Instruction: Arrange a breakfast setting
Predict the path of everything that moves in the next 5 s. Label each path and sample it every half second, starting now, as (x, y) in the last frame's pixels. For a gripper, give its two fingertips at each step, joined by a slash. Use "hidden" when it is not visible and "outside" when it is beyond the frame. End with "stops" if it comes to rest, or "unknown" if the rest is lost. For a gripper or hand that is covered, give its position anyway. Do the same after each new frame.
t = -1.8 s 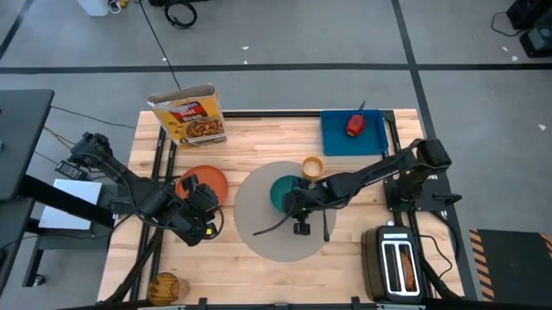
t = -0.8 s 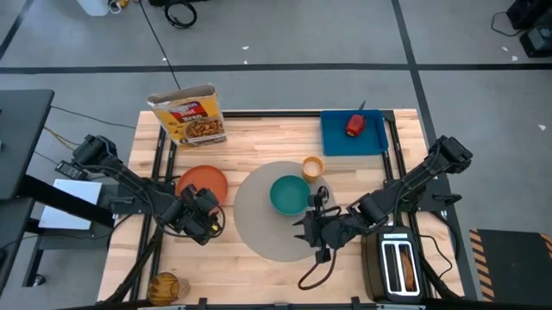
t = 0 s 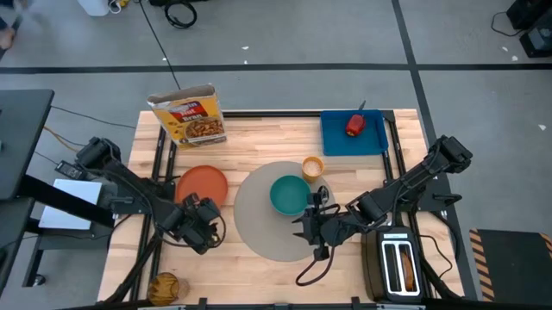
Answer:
orange plate: (202, 189) (203, 188) (203, 187) (212, 197) (225, 207) (241, 219) (257, 231) stops
robot's left gripper: (212, 213)/(217, 223) (215, 199)/(219, 207) (219, 202)/(221, 205) (219, 210)/(219, 211) (215, 246)/(215, 247) (234, 260)/(234, 261) (242, 256)/(242, 257) (244, 254)/(244, 255) (244, 250)/(241, 256) (262, 202)/(261, 209) (265, 149)/(267, 157)
robot's right gripper: (294, 234)/(293, 223) (294, 234)/(293, 224) (294, 235)/(293, 224) (293, 235)/(291, 224) (290, 223)/(289, 213) (281, 216)/(280, 206) (283, 234)/(281, 224) (289, 233)/(288, 223) (311, 222)/(311, 212) (316, 205)/(318, 197) (312, 205)/(313, 196)

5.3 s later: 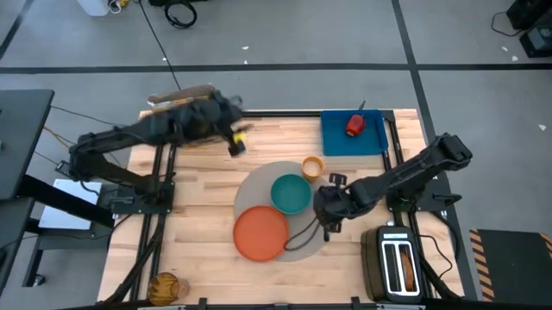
yellow cereal box: (191, 117) (191, 117) (191, 117) (191, 117) (191, 117) (195, 119) (218, 124) (237, 129) (246, 131) (254, 134) (261, 137)
robot's left gripper: (246, 112)/(252, 124) (209, 85)/(215, 96) (202, 87)/(207, 98) (203, 103)/(207, 113) (207, 112)/(207, 112) (203, 101)/(203, 101) (214, 113)/(214, 113) (221, 122)/(221, 123) (223, 122)/(223, 122) (232, 118)/(232, 118) (242, 128)/(242, 128)
robot's right gripper: (322, 207)/(324, 198) (321, 211)/(321, 201) (322, 219)/(322, 210) (322, 219)/(322, 209) (320, 219)/(319, 209) (304, 207)/(305, 196) (289, 204)/(291, 187) (279, 176)/(284, 150) (283, 182)/(282, 154) (289, 159)/(293, 133) (293, 156)/(294, 137)

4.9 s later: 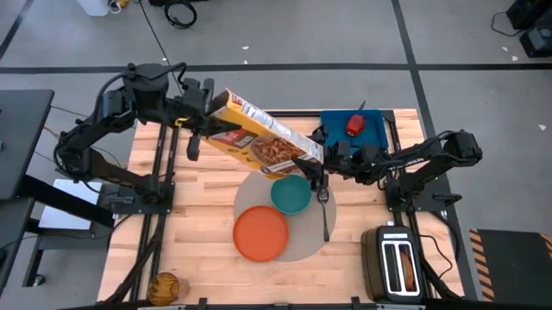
yellow cereal box: (261, 136) (260, 139) (259, 146) (289, 164) (319, 174) (348, 174) (339, 179) (331, 179) (333, 176) (327, 179) (324, 177)
robot's left gripper: (240, 127)/(240, 127) (242, 129)/(242, 130) (227, 125)/(225, 136) (206, 132)/(203, 144) (228, 148)/(226, 158) (239, 148)/(237, 158) (245, 152)/(244, 162) (241, 162)/(239, 172) (242, 172)/(240, 183) (246, 161)/(246, 171) (245, 155)/(245, 165)
robot's right gripper: (293, 157)/(294, 136) (293, 154)/(294, 141) (294, 160)/(295, 148) (323, 172)/(322, 160) (357, 177)/(353, 166) (378, 173)/(375, 163) (366, 178)/(363, 167) (359, 178)/(356, 167) (364, 174)/(361, 163) (356, 179)/(353, 168) (351, 177)/(349, 165)

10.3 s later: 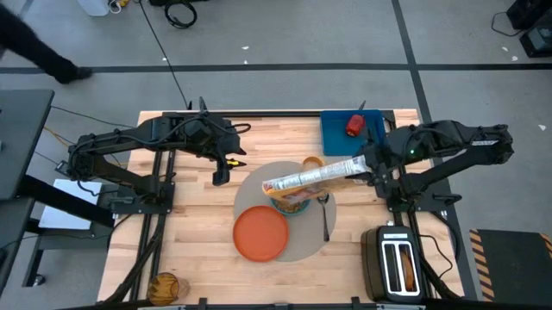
yellow cereal box: (316, 180) (326, 172) (332, 171) (340, 171) (346, 175) (352, 173) (356, 156) (346, 149) (333, 144) (311, 146) (308, 143)
robot's left gripper: (246, 155)/(246, 164) (246, 155)/(246, 165) (246, 155)/(246, 165) (245, 150)/(245, 160) (236, 145)/(235, 156) (252, 155)/(252, 165) (255, 156)/(254, 167) (261, 146)/(262, 165) (275, 150)/(273, 170) (295, 147)/(292, 167) (296, 148)/(294, 159)
robot's right gripper: (345, 177)/(342, 165) (354, 171)/(352, 159) (359, 173)/(357, 161) (368, 170)/(366, 158) (374, 175)/(371, 164) (383, 174)/(380, 163) (399, 163)/(397, 150) (391, 161)/(389, 148) (373, 165)/(372, 152) (356, 163)/(356, 149) (351, 161)/(351, 148)

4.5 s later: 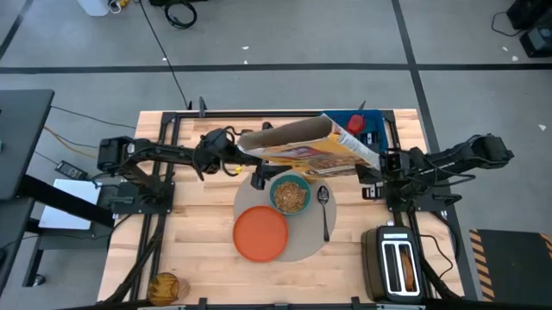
yellow cereal box: (311, 146) (309, 144) (304, 133) (275, 126) (247, 119) (219, 113) (198, 114) stops
robot's left gripper: (294, 147)/(290, 167) (296, 148)/(294, 159) (289, 140)/(289, 146) (261, 116)/(262, 121) (237, 128)/(240, 131) (210, 131)/(213, 133) (192, 134)/(196, 135) (189, 132)/(196, 134) (185, 127)/(197, 131) (181, 114)/(195, 120) (176, 102)/(190, 109)
robot's right gripper: (357, 163)/(357, 150) (352, 162)/(352, 148) (340, 159)/(342, 137) (340, 157)/(347, 131) (332, 162)/(338, 138) (331, 164)/(337, 140) (331, 165)/(336, 141) (330, 158)/(337, 137) (324, 154)/(333, 133) (321, 157)/(329, 135) (322, 151)/(333, 131)

